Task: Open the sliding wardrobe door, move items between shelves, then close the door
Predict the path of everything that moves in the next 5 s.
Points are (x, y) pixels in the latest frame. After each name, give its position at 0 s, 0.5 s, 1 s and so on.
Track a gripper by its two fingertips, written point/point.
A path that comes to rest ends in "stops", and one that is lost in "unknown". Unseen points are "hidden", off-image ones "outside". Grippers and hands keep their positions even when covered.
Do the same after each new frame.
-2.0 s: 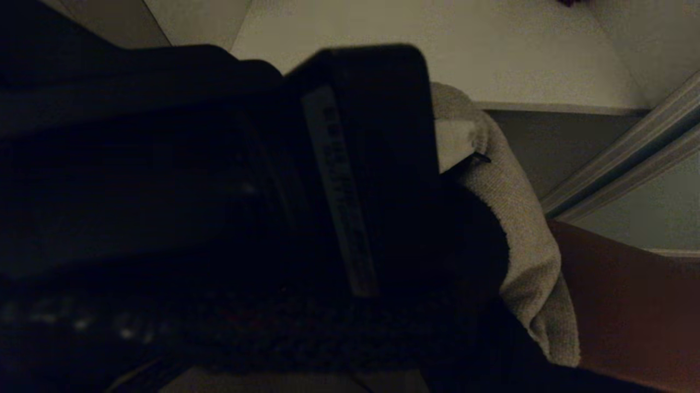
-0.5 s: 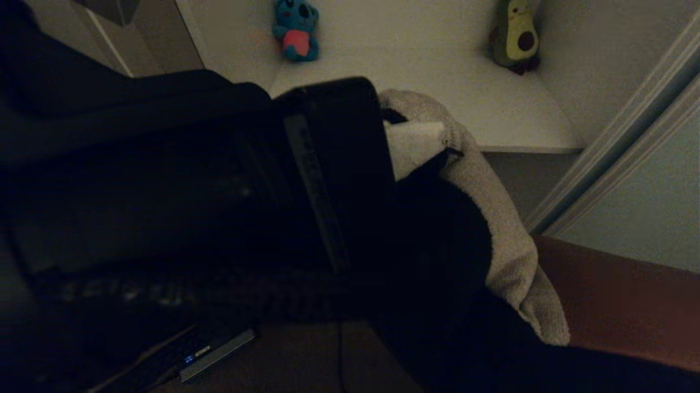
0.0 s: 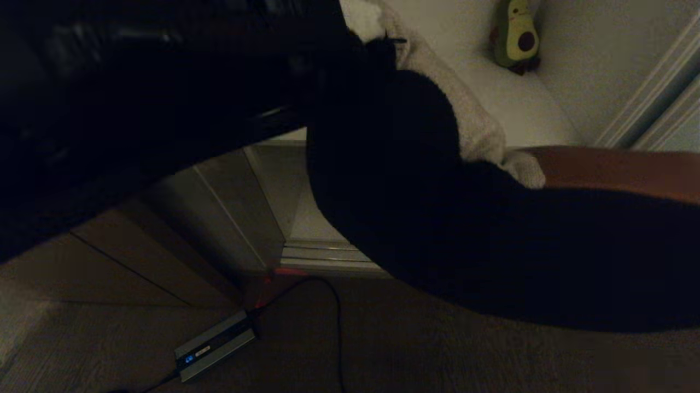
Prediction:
patchwork pillow: (498, 202) (480, 106) (459, 60) (454, 58) (448, 56) (443, 54) (449, 53) (451, 60) (452, 57) (440, 51) (439, 56)
pale green sliding wardrobe door: (645, 196) (645, 196) (645, 196) (645, 196) (645, 196) (645, 196) (646, 202) (651, 246) (654, 285) (656, 294) (656, 294)
robot's left gripper: (373, 27)/(376, 25) outside outside outside outside outside outside outside outside outside outside

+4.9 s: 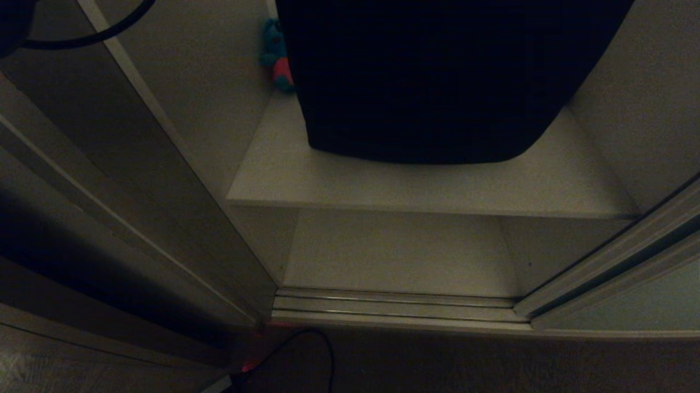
patchwork pillow: (440, 55) (438, 62) (444, 83) (444, 101) (433, 107) (426, 103) stops
robot's left gripper: outside outside (329, 2)/(331, 1) (331, 72)/(332, 71) (343, 90)/(344, 89) (358, 111)/(359, 111) (351, 124)/(352, 124) (333, 119)/(357, 115) (323, 119)/(363, 113) (314, 126)/(362, 120) (307, 114)/(363, 108)
robot's right gripper: outside outside outside (573, 65)/(573, 67) (533, 111)/(533, 112) (510, 124)/(511, 125) (492, 140)/(492, 140) (492, 139)/(493, 140) stops

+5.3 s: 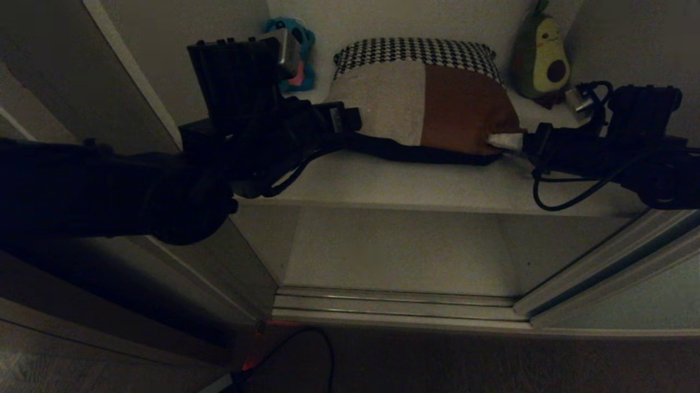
robot's left gripper: (307, 116)/(364, 110) (310, 118)/(370, 112) (319, 116)/(355, 113) (259, 115)/(260, 115) (115, 183)/(116, 183) outside outside outside stops
robot's right gripper: (491, 139)/(499, 148) (497, 136)/(510, 153) (536, 136)/(543, 150) (613, 183)/(613, 183) (679, 245)/(680, 246) outside outside outside outside (679, 297)/(679, 297) outside

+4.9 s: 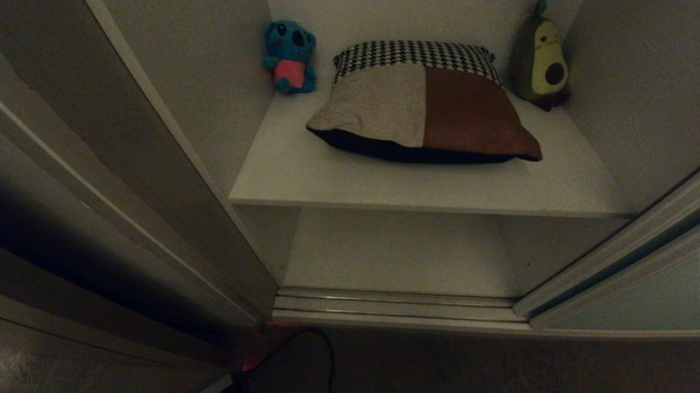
patchwork pillow: (422, 103) (422, 103) (422, 103) (422, 103) (422, 103) (422, 103) (422, 103) (422, 103) (428, 96) (450, 81) (454, 78)
pale green sliding wardrobe door: (656, 294) (656, 294) (656, 294) (656, 294) (656, 294) (656, 294) (656, 294) (656, 294) (657, 285) (659, 249) (659, 244)

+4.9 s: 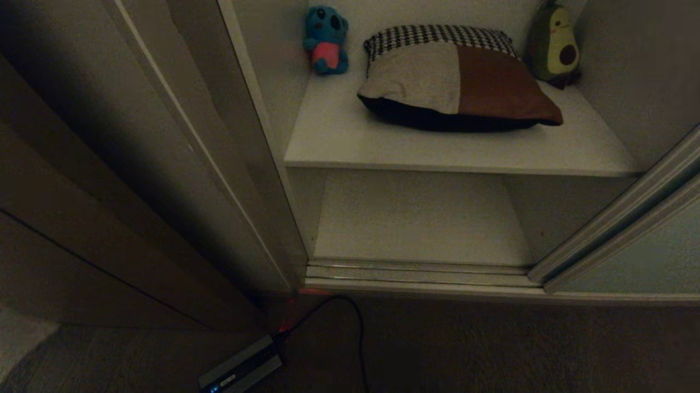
patchwork pillow: (455, 79) (449, 76) (405, 65) (411, 63) (402, 63) (390, 64) (378, 64) stops
pale green sliding wardrobe door: (660, 246) (657, 237) (643, 186) (645, 190) (643, 184) (639, 176) (636, 168) stops

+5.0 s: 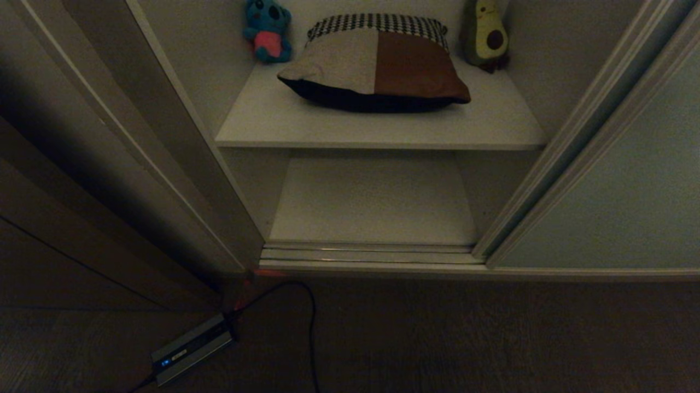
pale green sliding wardrobe door: (634, 166) (634, 166) (634, 166) (634, 166) (633, 165) (626, 159) (610, 146) (591, 136) (571, 132) (555, 131) (545, 131)
robot's right gripper: outside outside (694, 74)/(695, 74) (675, 81)/(676, 82) (667, 80)/(668, 81) (639, 76)/(640, 76) (572, 75)/(573, 76) (496, 83)/(497, 84) (515, 76)/(516, 76) (621, 161)/(622, 161) outside

